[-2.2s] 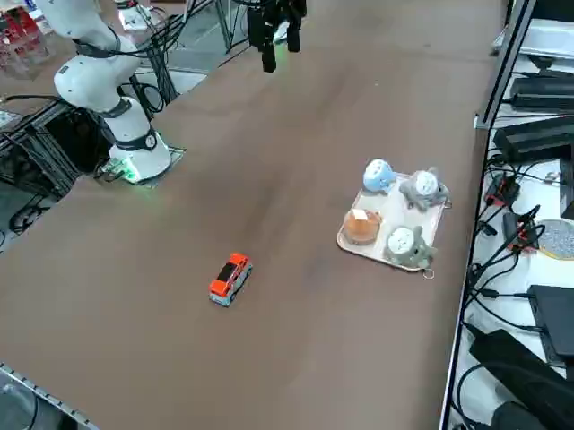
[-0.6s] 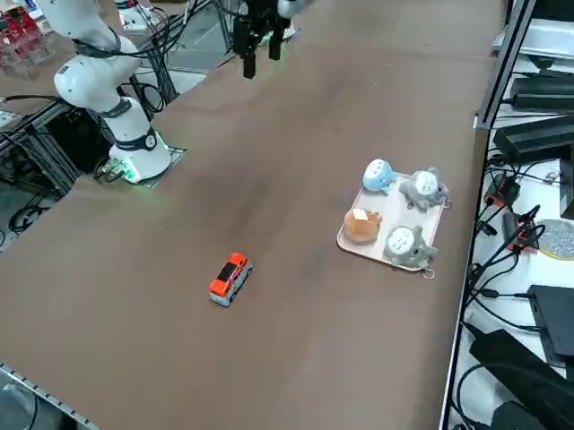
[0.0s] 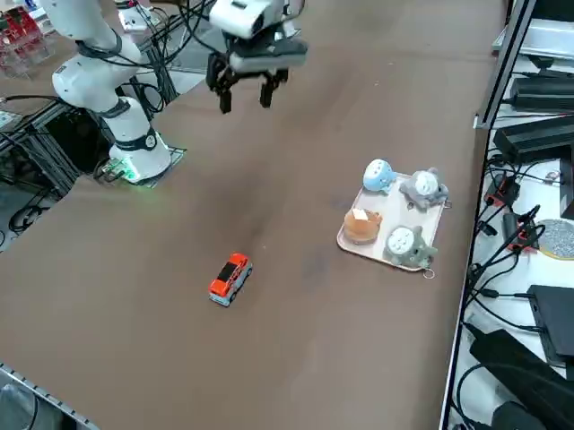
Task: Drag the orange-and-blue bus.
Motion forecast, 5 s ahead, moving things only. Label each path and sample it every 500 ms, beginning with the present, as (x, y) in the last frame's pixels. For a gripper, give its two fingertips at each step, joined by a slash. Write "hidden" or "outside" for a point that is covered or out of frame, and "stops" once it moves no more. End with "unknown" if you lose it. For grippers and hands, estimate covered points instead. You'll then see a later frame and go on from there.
orange-and-blue toy bus: (231, 279) (231, 279) (231, 279) (231, 279) (231, 279) (231, 279) (230, 279) (233, 275) (237, 270) (244, 261) (261, 239)
gripper: (224, 113)/(264, 108) (205, 174)/(249, 179) (215, 233)/(253, 240) (211, 258)/(246, 265) (208, 265)/(242, 273) (211, 271)/(243, 279) (217, 275)/(239, 280) (219, 275)/(239, 279) (222, 272)/(241, 278) (234, 258)/(253, 263) (257, 230)/(275, 235)

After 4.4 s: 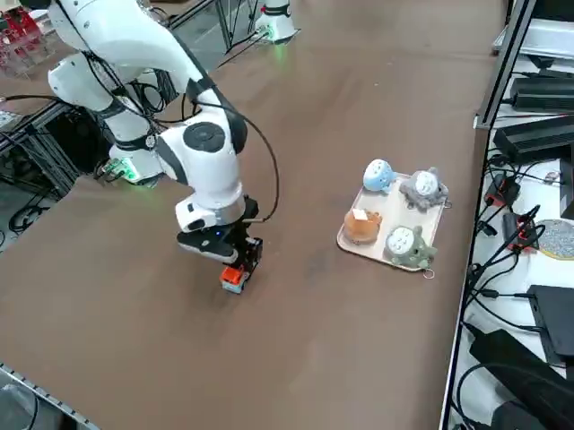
orange-and-blue toy bus: (239, 267) (257, 245) (274, 223) (291, 201) (300, 184) (309, 168) (317, 151) (322, 144) (324, 139) stops
gripper: (229, 263)/(248, 269) (252, 236)/(270, 242) (268, 216)/(286, 221) (281, 198)/(299, 203) (293, 179)/(310, 184) (304, 160)/(320, 164) (311, 150)/(326, 153) (316, 141)/(331, 145) (318, 137)/(333, 141) (312, 139)/(334, 145) (308, 140)/(332, 148)

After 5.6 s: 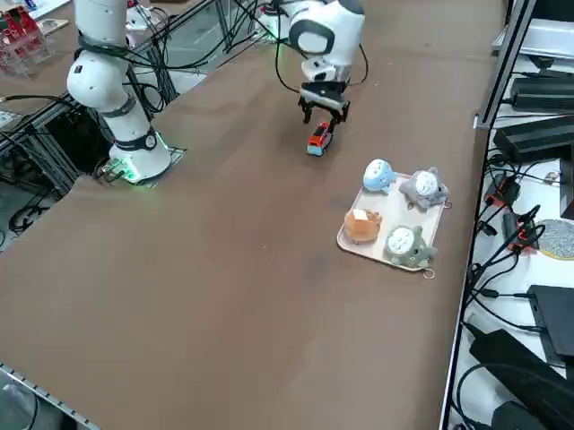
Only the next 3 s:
gripper: (306, 122)/(331, 132) (301, 93)/(329, 102) (298, 80)/(328, 82) (281, 76)/(310, 66) (262, 66)/(288, 49) (265, 61)/(283, 42) (257, 58)/(270, 40)

